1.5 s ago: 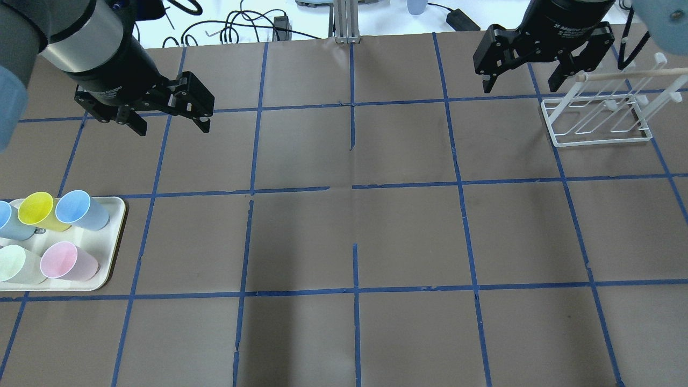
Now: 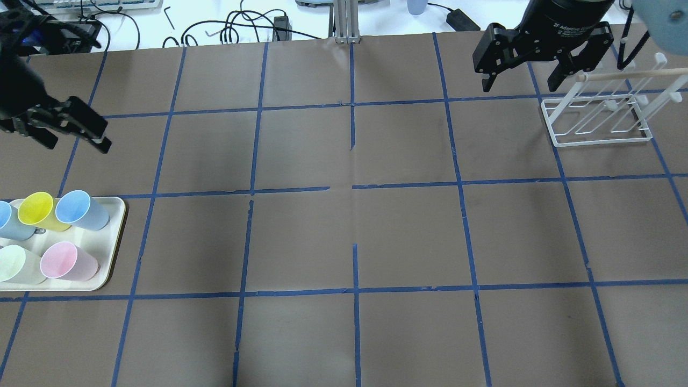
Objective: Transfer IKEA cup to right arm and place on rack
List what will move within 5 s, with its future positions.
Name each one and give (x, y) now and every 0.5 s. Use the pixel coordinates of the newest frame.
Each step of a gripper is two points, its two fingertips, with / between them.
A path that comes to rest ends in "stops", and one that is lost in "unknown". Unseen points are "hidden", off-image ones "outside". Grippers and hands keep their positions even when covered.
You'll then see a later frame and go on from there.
robot's left gripper: (60, 147)/(110, 150) outside/(28, 170) outside/(25, 183) outside/(27, 202) (7, 202)/(38, 208) (11, 204)/(41, 211) (12, 204)/(39, 211) (14, 202)/(41, 209) (9, 201)/(37, 209) (9, 198)/(36, 209) (15, 200)/(37, 212)

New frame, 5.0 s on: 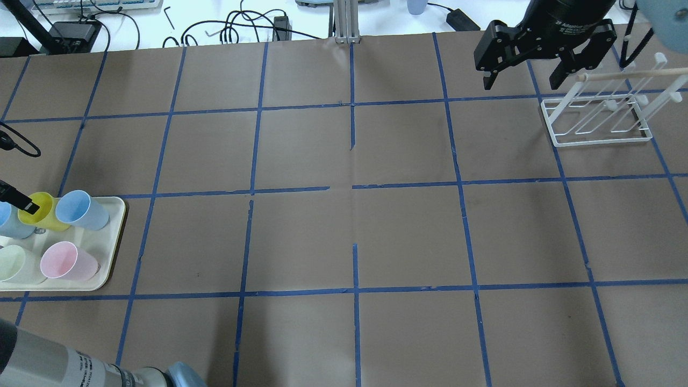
yellow plastic cup: (44, 212) (44, 212) (44, 212) (40, 210) (31, 197) (46, 175) (94, 130) (168, 96) (251, 78) (298, 84) (335, 82)
robot's left gripper: (14, 200)/(37, 212) (21, 203)/(41, 214) (31, 209)/(40, 214) (32, 208)/(34, 208) (21, 195)/(22, 196) (21, 162)/(22, 162) (84, 134)/(85, 134) (159, 113)/(159, 111) (258, 98)/(257, 97) (289, 110)/(289, 108) (332, 106)/(332, 104)
robot's right gripper: (489, 84)/(550, 84) (489, 84)/(550, 84) (489, 84)/(550, 84) (489, 84)/(550, 84) (491, 82)/(552, 82) (481, 88)/(540, 100) (496, 82)/(543, 116) (504, 52)/(534, 108) (480, 8)/(497, 86) outside/(461, 81) outside/(426, 82)

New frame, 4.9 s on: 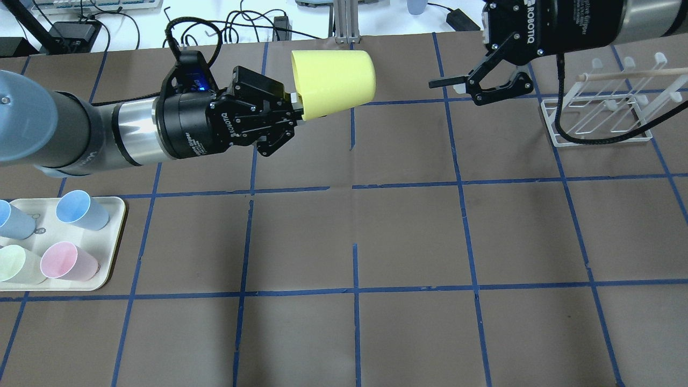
yellow plastic cup: (333, 83) (345, 75) (358, 68) (363, 65) (363, 65) (364, 64) (366, 63) (372, 63) (413, 70) (455, 76) (517, 95)
robot's left gripper: (328, 107)/(327, 105) (351, 97)/(351, 95) (359, 93)/(359, 91) (359, 92)/(359, 90) (359, 92)/(359, 90) (359, 92)/(359, 90) (359, 92)/(359, 90) (360, 95)/(359, 88) (357, 100)/(353, 77) (332, 94)/(322, 53) (261, 111)/(250, 72)
robot's right gripper: outside/(429, 82) (407, 10)/(413, 91) (392, 24)/(402, 105) (389, 22)/(400, 105) (388, 15)/(400, 101) (376, 17)/(390, 103) (370, 32)/(380, 91) (372, 30)/(382, 90) (374, 27)/(384, 87) (426, 21)/(438, 76) (504, 72)/(533, 105)

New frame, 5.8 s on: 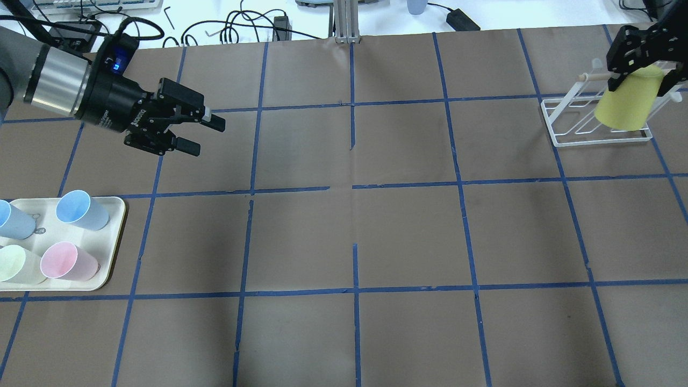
yellow plastic cup: (629, 98) (631, 89) (630, 84) (619, 85) (609, 87) (604, 98) (599, 117) stops
robot's left gripper: (201, 152)/(225, 133) (177, 140)/(223, 140) (167, 138)/(220, 137) (157, 140)/(209, 140) (156, 144)/(208, 144) (155, 144)/(207, 144) (150, 137)/(203, 137) (136, 122)/(191, 122) (130, 118)/(186, 119) stops
robot's right gripper: (615, 85)/(657, 89) (629, 72)/(669, 74) (617, 72)/(653, 74) (604, 71)/(638, 73) (599, 74)/(633, 75) (596, 73)/(640, 74) (607, 67)/(659, 68) (624, 88)/(685, 91) (617, 111)/(683, 118) (515, 124)/(579, 125) (463, 137)/(525, 134)

